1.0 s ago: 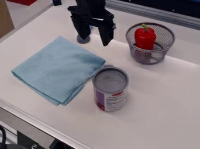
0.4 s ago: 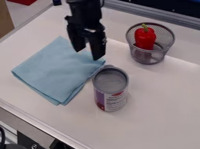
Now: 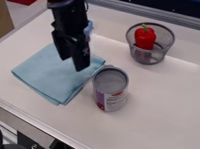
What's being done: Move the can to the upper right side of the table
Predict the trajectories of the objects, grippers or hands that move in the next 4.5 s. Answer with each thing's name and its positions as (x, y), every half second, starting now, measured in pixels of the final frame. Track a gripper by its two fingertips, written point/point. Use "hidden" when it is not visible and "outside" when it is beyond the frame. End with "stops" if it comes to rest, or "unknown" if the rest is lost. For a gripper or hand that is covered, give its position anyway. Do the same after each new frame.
gray can with purple and white label: (111, 89) (111, 89) (111, 89) (111, 89) (121, 87) (134, 86) (146, 84) (157, 81) (159, 79) (159, 79)
black robot gripper: (63, 60)/(78, 71) (59, 79)/(70, 96) (65, 91)/(77, 111) (72, 95)/(86, 115) (87, 93)/(103, 112) (104, 90)/(122, 108) (119, 88)/(139, 104) (130, 86)/(152, 102) (131, 85)/(153, 101) (110, 72)/(129, 89)

